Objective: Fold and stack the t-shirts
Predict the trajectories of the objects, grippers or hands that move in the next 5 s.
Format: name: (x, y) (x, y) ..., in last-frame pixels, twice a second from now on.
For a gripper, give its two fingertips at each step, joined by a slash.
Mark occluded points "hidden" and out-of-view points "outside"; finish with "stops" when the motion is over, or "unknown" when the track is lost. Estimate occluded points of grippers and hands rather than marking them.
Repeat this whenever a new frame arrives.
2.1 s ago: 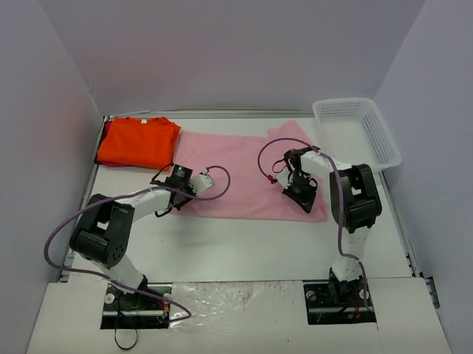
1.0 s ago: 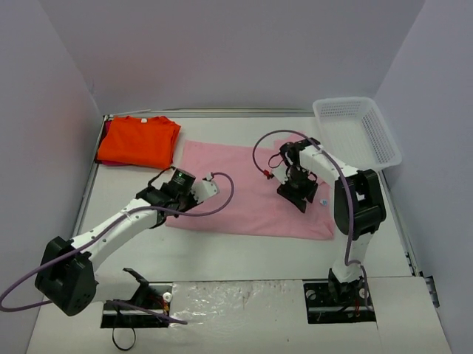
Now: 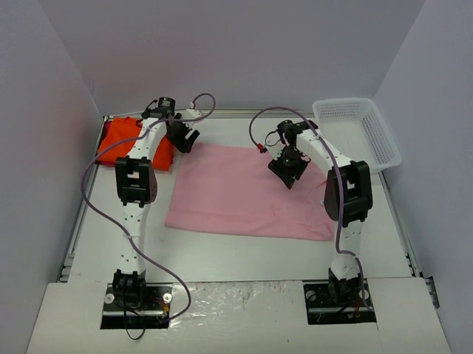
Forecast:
robot's left gripper: (180, 141)/(189, 151) (181, 139)/(192, 149) (185, 142)/(196, 150) (191, 143)/(193, 145) (190, 144)/(190, 144) (182, 148)/(182, 148) (180, 147)/(180, 147) (181, 150)/(181, 150) stops
robot's right gripper: (289, 188)/(295, 182) (290, 188)/(295, 183) (291, 190)/(296, 185) (292, 190)/(297, 185) (297, 170)/(302, 166) (298, 148)/(304, 145) (288, 130)/(295, 126) (285, 131)/(293, 128) (290, 131)/(297, 128) (287, 133)/(289, 133) (289, 134)/(289, 134)

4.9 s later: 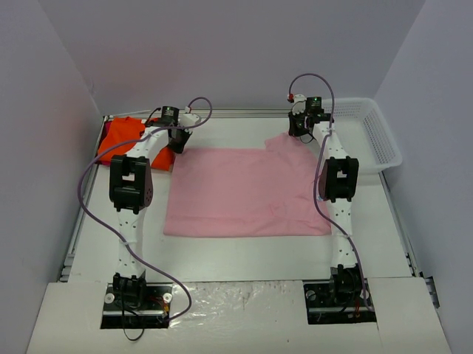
pink t-shirt: (251, 191) (251, 190) (251, 189) (250, 191) (250, 195) (249, 200) stops
robot's left gripper: (182, 151)/(182, 151) (179, 145)/(179, 145) (176, 147)/(176, 147) (175, 152)/(175, 152) (175, 164)/(175, 164) (174, 172)/(174, 172) (172, 177)/(172, 177) (171, 182)/(171, 182) (171, 187)/(174, 192) stops
robot's right gripper: (288, 134)/(288, 134) (292, 133)/(292, 133) (296, 124)/(296, 124) (299, 138)/(299, 138) (301, 149)/(301, 149) (303, 165)/(303, 165) (305, 174)/(305, 174) (308, 179)/(308, 179) (306, 189)/(308, 189) (304, 197)/(307, 195) (299, 202)/(302, 199)

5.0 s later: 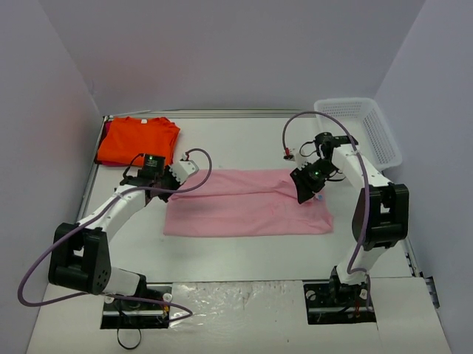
robot's left gripper: (171, 190)/(172, 191) (171, 197)/(172, 197) (171, 197)/(172, 198) (171, 197)/(172, 198) (171, 198)/(172, 198) (171, 200)/(172, 201) (167, 194)/(168, 195) (165, 194)/(166, 196) (164, 196)/(166, 198) (163, 196)/(166, 198) (158, 185)/(163, 189)
robot's right gripper: (299, 202)/(302, 199) (292, 192)/(295, 190) (291, 192)/(294, 188) (290, 194)/(294, 191) (289, 205)/(292, 201) (288, 216)/(291, 212) (288, 190)/(288, 189) (285, 187)/(285, 187) (275, 212)/(275, 212) (277, 209)/(277, 209) (294, 213)/(294, 213)

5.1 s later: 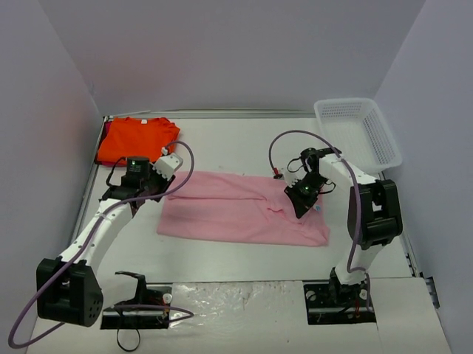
pink t-shirt: (245, 208) (245, 208) (240, 189) (227, 175) (225, 173) (225, 173) (226, 173) (229, 174) (239, 171) (248, 165) (251, 165)
robot's left gripper: (158, 185)/(163, 189) (154, 184)/(159, 187) (142, 182)/(149, 185) (143, 177)/(150, 180) (143, 177)/(151, 181) (134, 175)/(142, 177) (112, 173)/(121, 174) (113, 173)/(122, 175) (120, 176)/(130, 177) (147, 180)/(156, 185) (172, 186)/(180, 194)
robot's right gripper: (297, 218)/(297, 218) (303, 222)/(303, 222) (292, 179)/(292, 179) (265, 134)/(265, 134) (264, 118)/(264, 118) (226, 182)/(226, 182) (216, 219)/(216, 219) (218, 226)/(218, 226) (248, 221)/(248, 221) (269, 202)/(269, 202) (274, 199)/(274, 199)

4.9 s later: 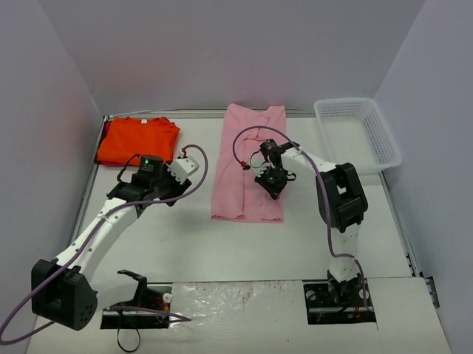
robot's left gripper: (171, 186)/(179, 193) (194, 187)/(200, 197) (205, 205)/(209, 217) (211, 208)/(215, 222) (216, 213)/(216, 214) (222, 211)/(222, 211) (226, 204)/(226, 204) (225, 210)/(225, 210) stops
robot's right gripper: (274, 200)/(274, 200) (282, 192)/(285, 188) (308, 197)/(312, 195) (312, 196)/(317, 194) (312, 197)/(316, 194) (307, 192)/(312, 188) (288, 221)/(291, 211) (278, 223)/(279, 213) (276, 227)/(277, 217) (278, 225)/(278, 222) (279, 226)/(279, 226)

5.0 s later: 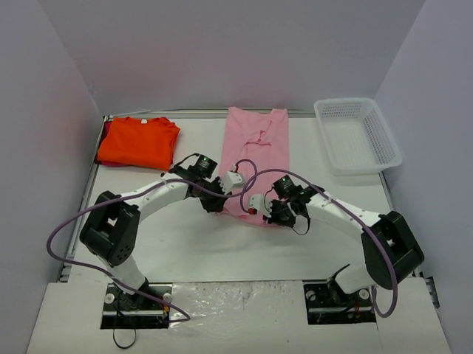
pink t-shirt: (255, 167) (249, 174) (246, 179) (247, 175) (247, 172) (247, 170) stops
robot's left gripper: (221, 211)/(221, 211) (212, 226)/(212, 226) (211, 230)/(211, 230) (213, 203)/(213, 203) (214, 185)/(214, 185) (215, 170)/(215, 170) (218, 169)/(218, 169) (218, 164)/(219, 166) (211, 162)/(214, 168) (204, 173)/(208, 181) (213, 201)/(214, 209)
robot's right gripper: (279, 225)/(279, 225) (279, 230)/(279, 230) (279, 227)/(279, 227) (282, 208)/(282, 208) (281, 194)/(281, 194) (278, 176)/(278, 176) (279, 171)/(279, 171) (275, 169)/(275, 169) (274, 170)/(278, 160) (280, 165)/(287, 151) (284, 197)/(290, 186)

